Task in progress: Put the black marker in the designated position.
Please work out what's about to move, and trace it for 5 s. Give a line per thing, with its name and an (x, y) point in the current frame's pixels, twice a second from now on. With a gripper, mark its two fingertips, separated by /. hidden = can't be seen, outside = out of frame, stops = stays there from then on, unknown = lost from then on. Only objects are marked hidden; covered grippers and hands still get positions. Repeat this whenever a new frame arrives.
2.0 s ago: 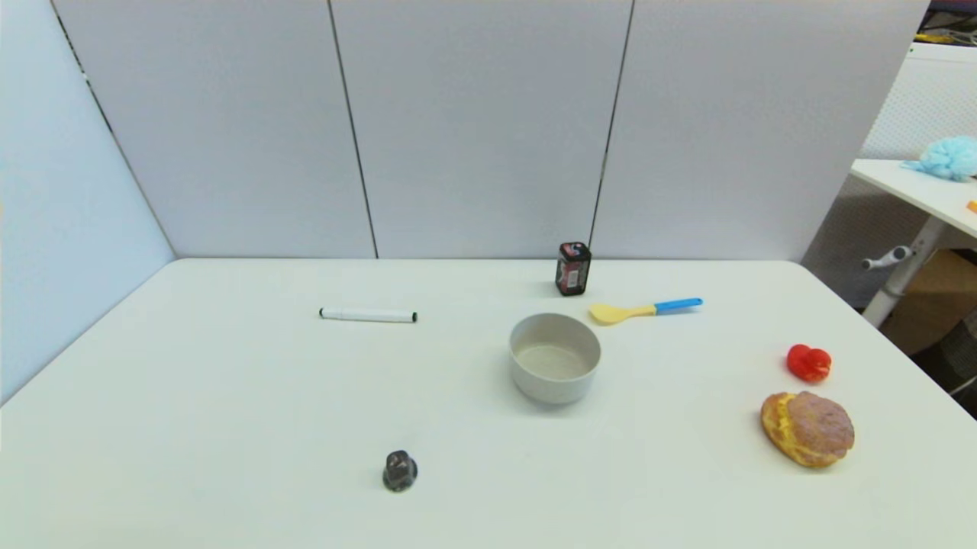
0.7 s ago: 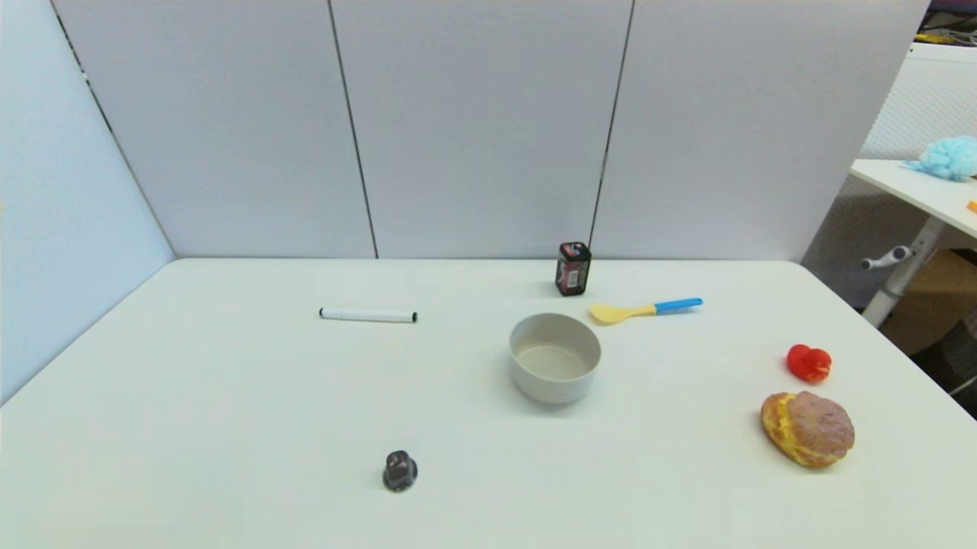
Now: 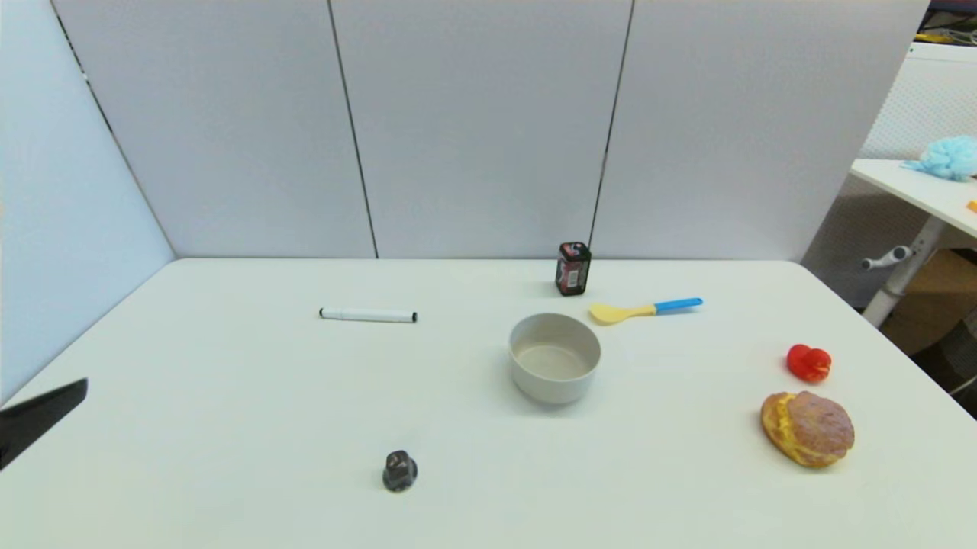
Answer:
white marker with black ends: (368, 316) (368, 316) (368, 316) (368, 316) (368, 316) (368, 316) (368, 316) (368, 316) (368, 316) (363, 305) (412, 297)
black robot gripper: (87, 384)/(0, 323) (264, 308)/(202, 265) (376, 297)/(351, 259) (392, 314)/(373, 275) (394, 327)/(377, 289) (395, 330)/(378, 291) (395, 332)/(379, 293) (395, 332)/(379, 293) (391, 320)/(383, 302) (385, 304)/(381, 294) (433, 296)/(430, 286)

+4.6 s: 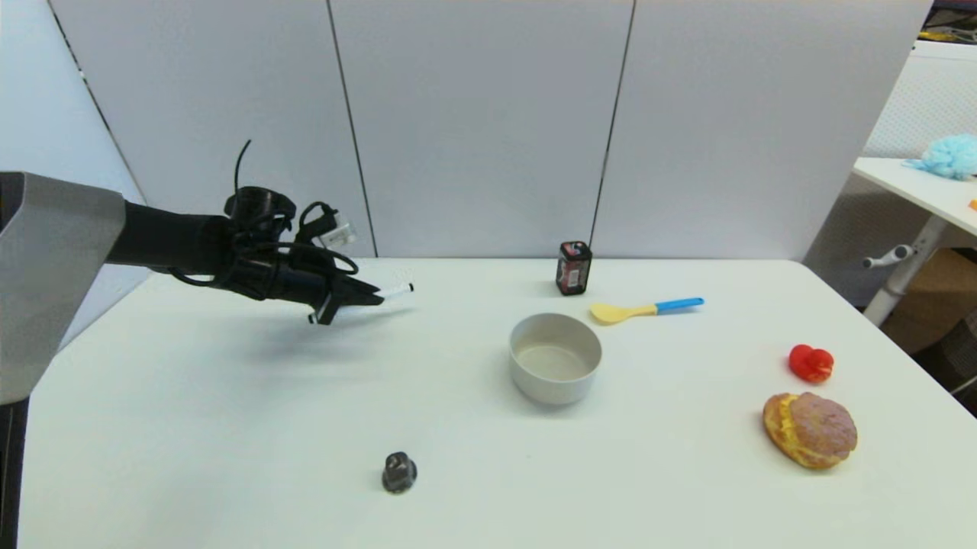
white marker with black ends: (362, 302) (424, 295) (487, 289) (539, 286) (542, 295) (537, 295) (541, 316) (545, 336) stops
black robot gripper: (383, 300)/(380, 291) (445, 294)/(442, 285) (507, 288)/(504, 278) (559, 287)/(555, 276) (561, 296)/(558, 284) (546, 287)/(541, 273) (496, 268)/(483, 236) (446, 248)/(425, 199) (292, 332)/(256, 249) (118, 497)/(27, 403) outside

